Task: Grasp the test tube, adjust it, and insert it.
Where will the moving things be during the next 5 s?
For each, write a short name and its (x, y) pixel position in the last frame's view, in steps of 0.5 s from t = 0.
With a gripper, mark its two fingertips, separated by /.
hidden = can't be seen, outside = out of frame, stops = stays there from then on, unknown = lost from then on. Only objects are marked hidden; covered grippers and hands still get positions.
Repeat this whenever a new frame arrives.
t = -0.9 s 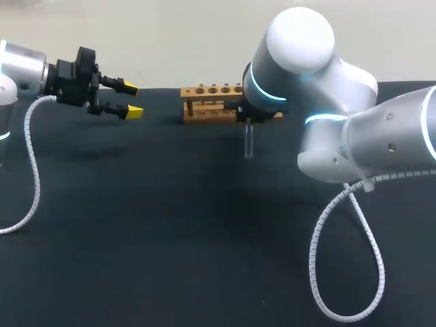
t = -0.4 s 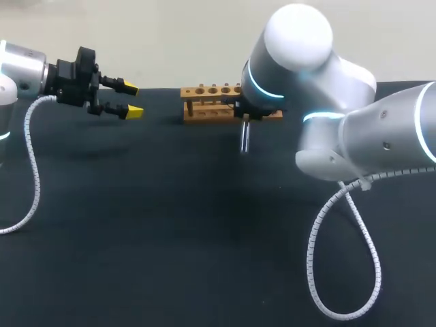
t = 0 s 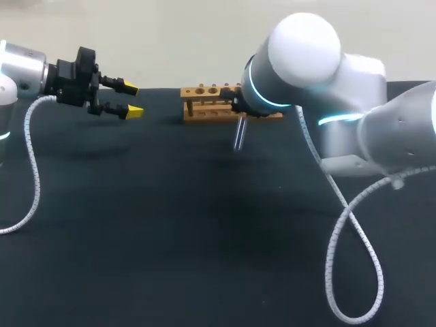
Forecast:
clear glass test tube: (245, 108) (251, 94) (258, 89) (259, 92) (260, 87) (259, 68) (258, 51) (252, 46) (252, 47) (254, 48) (254, 50)
robot's right gripper: (239, 113)/(248, 115) (245, 96)/(254, 99) (251, 92)/(260, 94) (256, 93)/(265, 95) (256, 90)/(265, 92) (255, 69)/(264, 70) (254, 50)/(263, 50) (247, 44)/(256, 44) (248, 46)/(257, 46) (250, 49)/(259, 49) (249, 51)/(258, 51)

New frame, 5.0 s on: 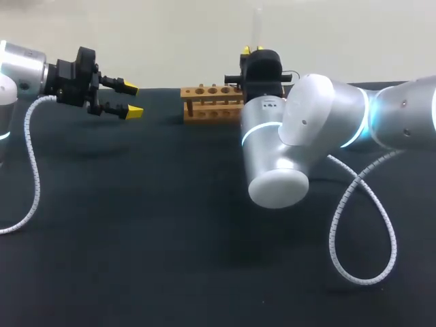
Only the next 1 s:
clear glass test tube: (254, 50) (253, 59) (252, 67)
robot's right gripper: (249, 51)/(258, 51) (249, 55)/(258, 55) (248, 66)/(256, 66)

